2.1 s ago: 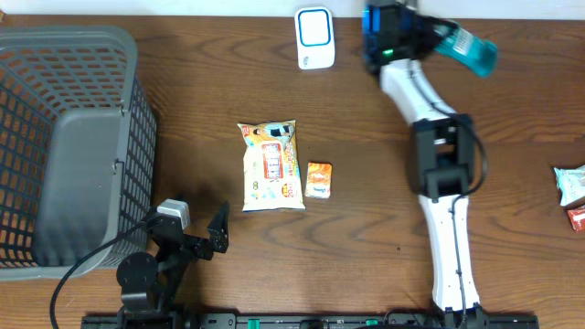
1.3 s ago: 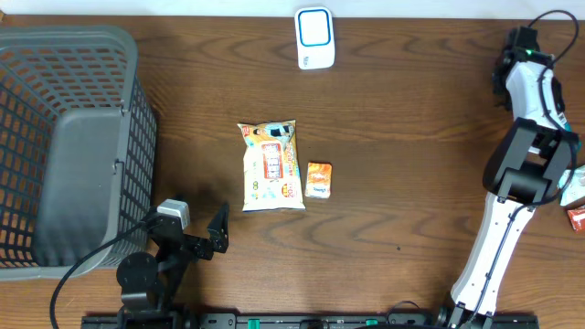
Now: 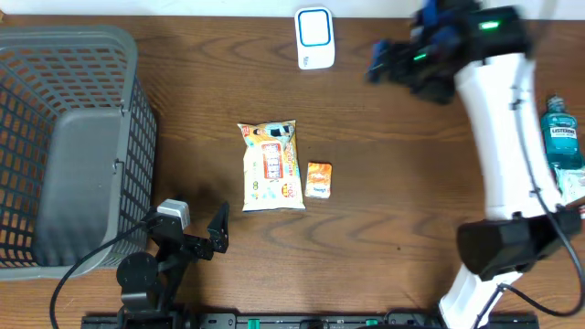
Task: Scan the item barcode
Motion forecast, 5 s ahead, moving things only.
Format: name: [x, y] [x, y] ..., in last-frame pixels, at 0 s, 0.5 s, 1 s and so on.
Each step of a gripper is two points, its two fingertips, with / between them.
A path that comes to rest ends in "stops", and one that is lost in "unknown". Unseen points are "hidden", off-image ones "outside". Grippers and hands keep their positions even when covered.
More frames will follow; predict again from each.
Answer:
small orange packet: [318, 180] [318, 180] [319, 182] [320, 183] [335, 194] [351, 188] [355, 186] [355, 186] [355, 186] [355, 186] [353, 191]
robot's right gripper: [368, 76]/[414, 92] [293, 166]/[335, 164] [305, 167]/[337, 161] [304, 165]/[323, 160] [350, 175]/[350, 175] [372, 146]/[402, 160] [363, 164]/[402, 168] [351, 171]/[385, 168] [354, 179]/[381, 175] [357, 183]/[370, 181] [359, 180]/[359, 180]

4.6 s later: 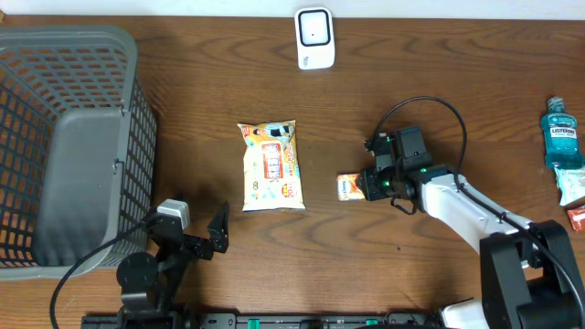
small orange packet: [355, 186] [352, 193] [350, 213] [352, 228] [355, 238] [352, 173] [335, 82] [324, 38] [316, 7] [355, 7] [420, 23]
robot's right gripper: [359, 182]/[370, 180] [360, 184]/[360, 184] [358, 208]/[358, 208] [363, 238]/[363, 238] [362, 238]/[362, 238] [369, 169]/[369, 169] [347, 77]/[347, 77] [330, 32]/[330, 32] [327, 3]/[327, 3] [328, 14]/[328, 14] [463, 6]/[463, 6]

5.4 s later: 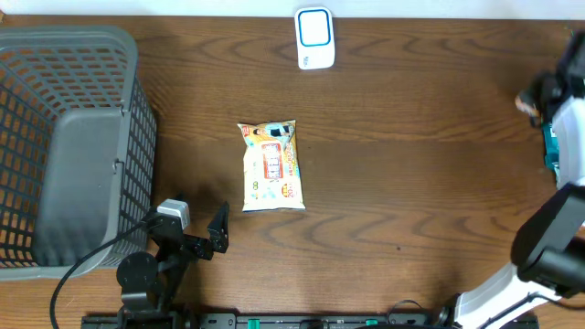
small orange packet: [529, 104] [536, 152] [534, 156] stops
pale yellow snack bag: [271, 166] [271, 166] [271, 166] [271, 166] [280, 165] [293, 164] [324, 160] [324, 160] [328, 162] [325, 172] [323, 181]
robot's right gripper: [550, 99]/[550, 99] [552, 148]/[553, 149] [529, 49]/[562, 76] [305, 111]/[335, 108] [265, 157]/[302, 146] [307, 161]/[307, 161] [334, 140]/[371, 131] [292, 163]/[334, 155] [305, 174]/[339, 168] [315, 176]/[316, 176] [315, 191]/[316, 191]

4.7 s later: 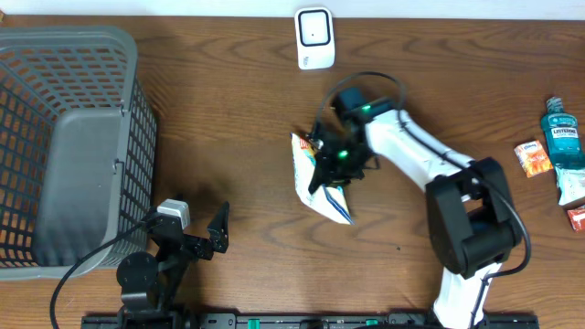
pale yellow snack bag: [322, 178] [324, 182] [327, 185] [334, 196] [346, 204] [355, 174] [371, 124] [371, 72] [346, 30] [328, 10] [359, 9]
robot's right gripper: [313, 193]/[313, 193] [313, 191]/[313, 191] [318, 184]/[318, 185] [323, 198]/[323, 198] [334, 211]/[334, 211] [346, 196]/[346, 196] [386, 131]/[386, 132] [355, 83]/[356, 84] [329, 13]/[329, 13] [317, 11]/[317, 11] [356, 28]/[356, 28]

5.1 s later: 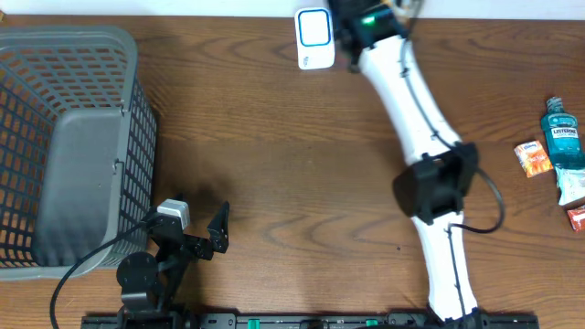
pale yellow snack bag: [375, 11] [510, 62] [521, 102] stops
robot's right gripper: [379, 33]/[380, 33] [496, 68]/[496, 68] [509, 82]/[548, 103] outside/[564, 25] [529, 82]/outside [554, 209]/outside [575, 237]/outside [566, 252]/outside [564, 237]/outside [556, 184]/outside [558, 199]/outside

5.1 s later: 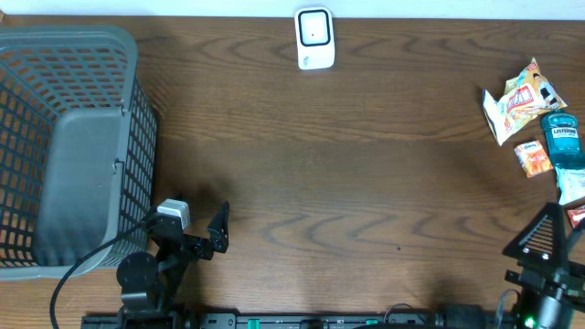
robot's left gripper: [191, 185]/[236, 199] [191, 185]/[236, 199] [191, 185]/[236, 199] [191, 185]/[236, 199] [191, 185]/[236, 199] [191, 185]/[236, 199] [191, 185]/[236, 199] [191, 185]/[236, 199] [183, 183]/[229, 194] [164, 178]/[213, 181] [163, 178]/[212, 181]
robot's right gripper: [552, 201]/[583, 215] [523, 175]/[531, 193] [505, 174]/[509, 191] [469, 171]/[511, 179] [427, 187]/[478, 184] stops

